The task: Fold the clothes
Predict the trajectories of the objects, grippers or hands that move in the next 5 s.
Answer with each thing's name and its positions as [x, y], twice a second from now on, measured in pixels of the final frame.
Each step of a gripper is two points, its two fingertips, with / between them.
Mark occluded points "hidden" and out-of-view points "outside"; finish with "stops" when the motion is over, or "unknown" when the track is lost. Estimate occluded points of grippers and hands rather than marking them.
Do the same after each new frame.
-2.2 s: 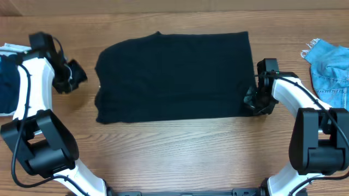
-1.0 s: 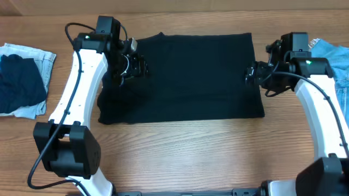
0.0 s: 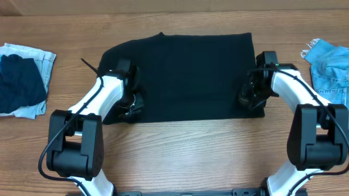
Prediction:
black T-shirt: [181, 79] [181, 79] [181, 79] [181, 79] [181, 79] [181, 79] [181, 79] [181, 79] [181, 82] [181, 91] [181, 95]
robot's left gripper: [132, 114]/[136, 112] [133, 122]/[136, 121] [134, 124]/[138, 123] [117, 126]/[133, 115] [120, 135]/[136, 122] [114, 135]/[129, 121] [116, 131]/[132, 116] [117, 128]/[129, 117] [123, 126]/[124, 125] [124, 139]/[124, 139] [121, 141]/[126, 135]
robot's right gripper: [238, 104]/[238, 104] [236, 114]/[236, 114] [237, 116]/[238, 117] [244, 107]/[261, 120] [246, 111]/[259, 126] [252, 114]/[254, 116] [252, 116]/[254, 118] [252, 116]/[254, 118] [254, 119]/[255, 120] [257, 132]/[257, 132] [257, 128]/[258, 129]

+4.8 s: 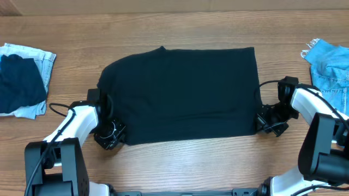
robot's left gripper: [123, 143]/[123, 143] [116, 134]/[127, 122] [105, 80]/[123, 69] [102, 67]/[121, 58] [106, 53]/[124, 50] [119, 66]/[133, 67] [117, 56]/[124, 57] [108, 55]/[128, 57] [116, 63]/[127, 64] [123, 66]/[123, 66] [127, 76]/[128, 76]
robot's right gripper: [257, 132]/[257, 132] [261, 105]/[272, 116] [252, 83]/[265, 90] [247, 82]/[263, 90] [247, 84]/[262, 92] [247, 85]/[261, 92] stops

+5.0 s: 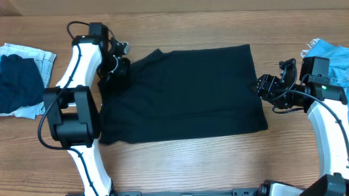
black T-shirt: [181, 96] [182, 97] [184, 98] [184, 98] [184, 98] [184, 98] [182, 96] [179, 92] [177, 89] stops
robot's left gripper: [127, 76]/[128, 76] [129, 92]/[137, 92] [126, 59]/[142, 59] [141, 71]/[147, 70] [139, 65]/[151, 64] [147, 67]/[158, 65] [154, 66]/[154, 66] [139, 45]/[146, 44] [131, 50]/[142, 49] [129, 49]/[145, 48] [139, 53]/[139, 53]

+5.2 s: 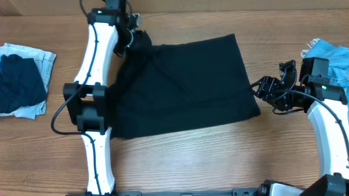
robot's left gripper: [141, 51]/[142, 51] [145, 64]/[155, 65] [135, 71]/[146, 67] [138, 63]/[138, 63] [121, 48]/[121, 48] [113, 48]/[113, 48] [102, 39]/[104, 39] [93, 37]/[98, 35] [116, 47]/[127, 42] [117, 44]/[125, 38] [123, 35]/[123, 35]
robot's right gripper: [249, 89]/[261, 96] [249, 89]/[261, 96] [249, 89]/[261, 96] [249, 90]/[261, 97] [249, 95]/[253, 97] [238, 102]/[238, 102] [242, 101]/[242, 101] [254, 102]/[256, 103] [259, 105]/[262, 108] stops

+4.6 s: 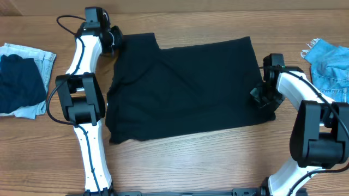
black T-shirt: [184, 89] [183, 89] [183, 89] [183, 89] [184, 91] [186, 94] stops
robot's left gripper: [118, 43]/[125, 39] [121, 31]/[121, 31] [122, 22]/[122, 21] [131, 44]/[131, 44] [133, 63]/[133, 63] [130, 80]/[130, 80] [126, 87]/[127, 87] [124, 85]/[129, 84] [123, 82]/[130, 80] stops
robot's right gripper: [259, 105]/[263, 108] [259, 105]/[263, 108] [259, 106]/[263, 108] [259, 105]/[264, 109] [259, 105]/[264, 109] [259, 105]/[264, 109] [259, 105]/[264, 109] [251, 75]/[266, 83] [243, 34]/[261, 37] [237, 43]/[252, 47] [239, 42]/[247, 45]

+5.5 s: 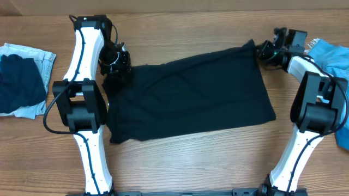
robot's right gripper: [253, 50]/[253, 50] [258, 47]/[272, 55] [254, 46]/[266, 52] [250, 49]/[258, 53] [253, 51]/[255, 52] [255, 37]/[255, 37] [256, 30]/[256, 30] [260, 46]/[260, 46] [267, 61]/[267, 61] [274, 70]/[277, 72] [259, 65]/[265, 69]

